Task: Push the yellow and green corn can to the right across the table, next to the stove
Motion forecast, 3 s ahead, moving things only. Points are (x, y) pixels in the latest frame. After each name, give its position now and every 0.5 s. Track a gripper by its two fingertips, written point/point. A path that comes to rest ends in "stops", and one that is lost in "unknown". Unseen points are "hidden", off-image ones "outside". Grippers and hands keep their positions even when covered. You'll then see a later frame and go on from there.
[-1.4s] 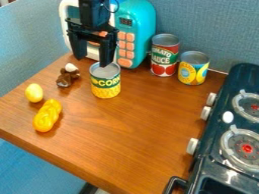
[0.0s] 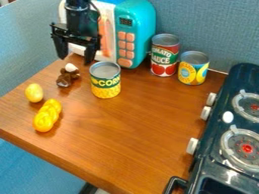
yellow and green corn can: (105, 80) (105, 80) (105, 80) (112, 83) (130, 90) (151, 98) (171, 105)
black robot gripper: (62, 59)/(87, 65) (53, 56)/(76, 64) (62, 58)/(84, 66) (72, 66)/(93, 73) (82, 82)/(105, 87) (97, 80)/(121, 86) (113, 78)/(138, 85)

